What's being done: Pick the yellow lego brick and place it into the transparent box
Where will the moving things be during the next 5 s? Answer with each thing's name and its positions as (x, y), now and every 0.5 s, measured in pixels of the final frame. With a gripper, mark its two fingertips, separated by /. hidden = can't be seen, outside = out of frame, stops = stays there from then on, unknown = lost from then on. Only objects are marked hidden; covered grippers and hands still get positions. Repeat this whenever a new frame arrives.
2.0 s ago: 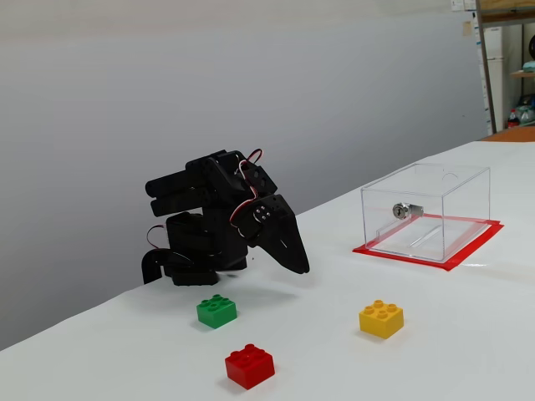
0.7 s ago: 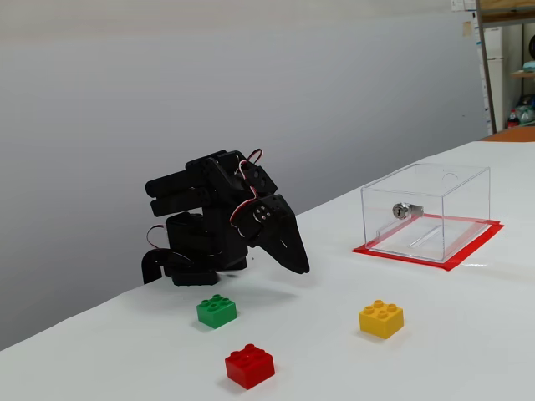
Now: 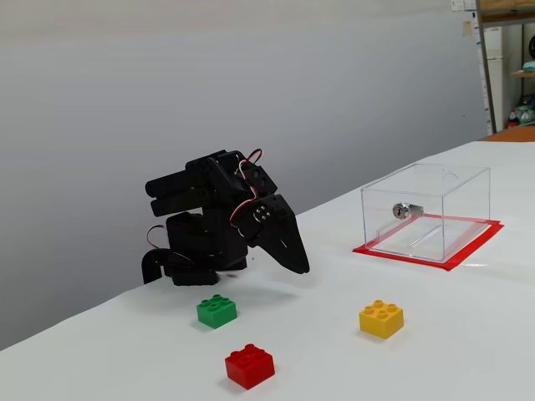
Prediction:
gripper: (301, 277)/(301, 278) (301, 278)/(300, 278) (303, 273)/(302, 274) (308, 231)/(298, 236) (311, 225)/(297, 230) (333, 243)/(296, 258) (375, 260)/(346, 278) (386, 284)/(358, 304) (390, 311)/(363, 334) (388, 318)/(361, 341) (386, 324)/(366, 342)

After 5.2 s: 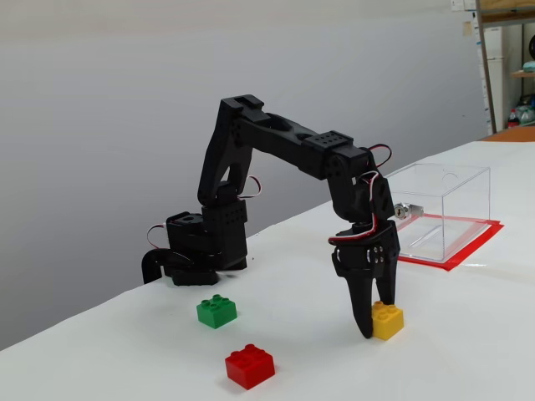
yellow lego brick: (381, 319) (394, 293) (425, 211) (432, 141) (420, 131) (419, 139) (426, 183) (434, 232) stops
gripper: (387, 324)/(374, 336) (390, 320)/(380, 328) (428, 223)/(423, 229) (433, 146)/(437, 149) (415, 136)/(422, 138) (415, 136)/(422, 138) (416, 137)/(428, 139) (417, 137)/(429, 140) (420, 129)/(429, 132) (376, 133)/(376, 134) (325, 192)/(325, 193)

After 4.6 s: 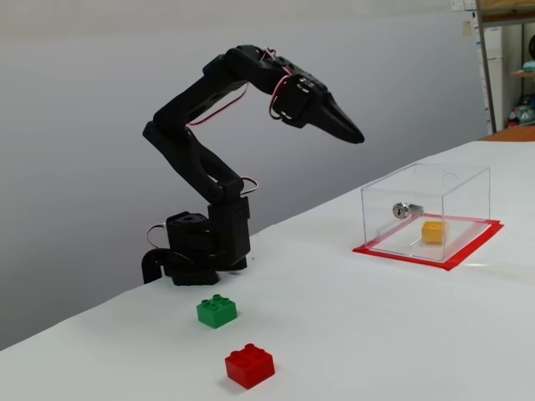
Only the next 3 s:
gripper: (362, 141)/(362, 141) (322, 202)/(322, 203) (313, 260)/(313, 260) (310, 275)/(310, 276) stops

